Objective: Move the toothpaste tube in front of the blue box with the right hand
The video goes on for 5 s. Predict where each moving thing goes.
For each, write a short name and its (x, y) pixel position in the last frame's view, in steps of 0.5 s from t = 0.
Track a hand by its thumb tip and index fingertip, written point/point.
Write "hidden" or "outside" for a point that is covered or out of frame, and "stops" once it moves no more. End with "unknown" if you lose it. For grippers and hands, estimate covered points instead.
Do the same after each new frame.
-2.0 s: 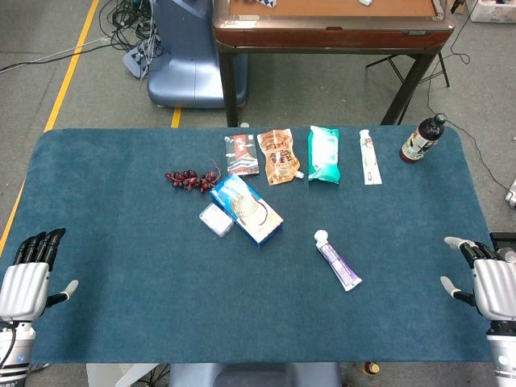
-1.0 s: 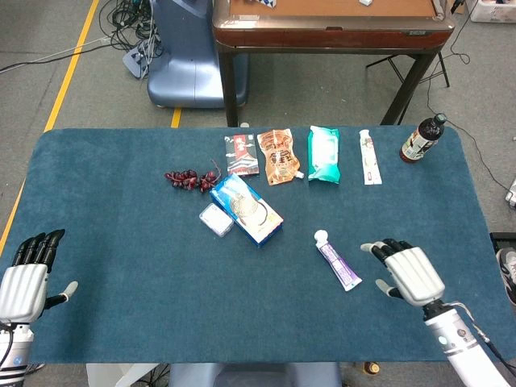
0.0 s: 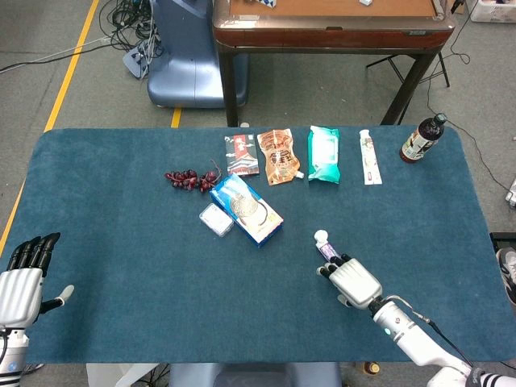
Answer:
purple and white toothpaste tube: (339, 263) (339, 261) (343, 258) (344, 260) (344, 264) (344, 264) (344, 264) (345, 264) (344, 262) (341, 261) (325, 254)
left robot hand: (72, 287)/(59, 234) (71, 288)/(58, 234) (74, 286)/(62, 234) (75, 286)/(63, 234) (75, 286)/(63, 234) (73, 287)/(60, 234) (73, 288)/(61, 235) (72, 288)/(59, 234) (73, 286)/(63, 233) (85, 282)/(81, 228) (128, 276)/(140, 226)
right robot hand: (339, 298)/(318, 272) (349, 292)/(328, 266) (357, 279)/(341, 251) (349, 276)/(333, 245) (342, 282)/(327, 252) (347, 270)/(337, 248) (349, 275)/(338, 251) (349, 273)/(338, 250) (347, 270)/(338, 252) (345, 267)/(335, 251) (331, 259)/(319, 244)

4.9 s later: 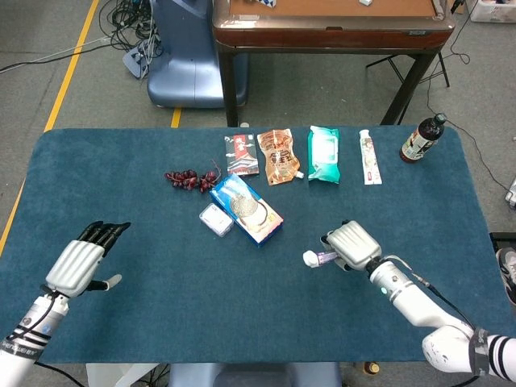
purple and white toothpaste tube: (331, 256) (301, 249) (275, 251) (260, 253) (255, 253) (256, 249) (257, 246) (257, 246) (247, 255) (236, 262) (223, 264)
left robot hand: (120, 277)/(130, 224) (158, 274)/(181, 235) (188, 275)/(219, 244) (203, 281)/(235, 252) (206, 284)/(237, 256) (203, 285)/(233, 257) (199, 279)/(227, 249) (198, 268)/(213, 228) (190, 244)/(200, 210) (188, 231)/(196, 200) (187, 221)/(194, 193)
right robot hand: (336, 260)/(325, 245) (310, 252)/(296, 239) (284, 251)/(269, 241) (268, 253)/(254, 243) (263, 253)/(250, 242) (264, 250)/(250, 239) (267, 247)/(253, 235) (267, 249)/(257, 236) (252, 258)/(246, 245) (240, 266)/(236, 252) (227, 269)/(224, 254)

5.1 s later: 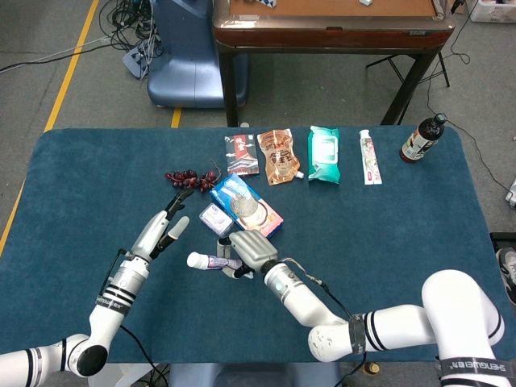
purple and white toothpaste tube: (220, 264) (212, 256) (203, 255) (199, 254) (195, 253) (195, 253) (213, 254) (240, 263) (255, 266) (258, 260) (260, 264)
left robot hand: (187, 219)/(193, 191) (181, 219)/(187, 189) (181, 221)/(186, 188) (190, 225)/(194, 191) (193, 226)/(198, 192) (191, 224)/(196, 191) (182, 225)/(187, 189) (178, 230)/(180, 192) (179, 233)/(181, 196) (178, 234)/(178, 197) (144, 242)/(137, 189)
right robot hand: (224, 269)/(222, 255) (215, 262)/(214, 248) (206, 261)/(206, 247) (200, 259)/(199, 245) (196, 258)/(196, 244) (197, 257)/(197, 244) (217, 259)/(214, 245) (247, 265)/(238, 253) (263, 270)/(251, 256) (264, 273)/(244, 235) (307, 228)/(297, 199)

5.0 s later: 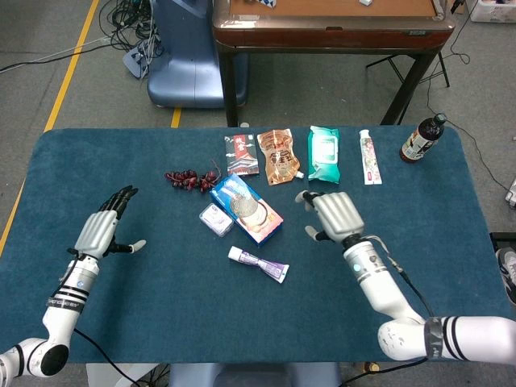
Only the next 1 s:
left robot hand: (144, 242)/(137, 189) (96, 239)/(81, 188) (87, 269)/(74, 216)
right robot hand: (307, 228)/(297, 199) (369, 223)/(366, 199) (410, 253)/(411, 231)

